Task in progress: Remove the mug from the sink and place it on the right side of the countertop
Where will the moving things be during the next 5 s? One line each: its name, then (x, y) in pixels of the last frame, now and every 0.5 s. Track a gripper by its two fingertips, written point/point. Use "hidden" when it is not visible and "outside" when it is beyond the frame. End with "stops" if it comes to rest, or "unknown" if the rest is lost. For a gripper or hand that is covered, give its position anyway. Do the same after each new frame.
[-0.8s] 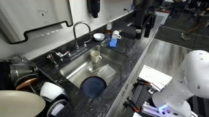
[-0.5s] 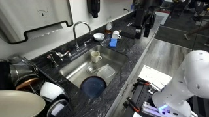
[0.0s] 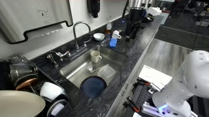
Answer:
gripper: (133, 38)/(128, 41) (120, 41)/(115, 45) (118, 43)/(112, 48) (115, 45)/(110, 49) (110, 49)/(105, 54) (106, 51)/(101, 55) (104, 52)/(99, 56) (101, 55)/(96, 58) (102, 57)/(97, 61) (102, 57)/(97, 61) (100, 59)/(98, 60)

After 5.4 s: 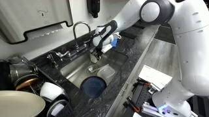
cream mug: (95, 57) (97, 56) (99, 55) (102, 55) (107, 50) (112, 45) (118, 44) (123, 44) (126, 44) stops
gripper: (99, 59)/(98, 60) (100, 58)/(99, 59) (102, 57)/(101, 58) (107, 55)/(106, 56) (111, 50)/(110, 51) (117, 44)/(116, 45) (123, 45)/(122, 45) (128, 45)/(126, 45) (130, 45)/(129, 45) (132, 44)/(128, 46) (132, 47)/(126, 48)

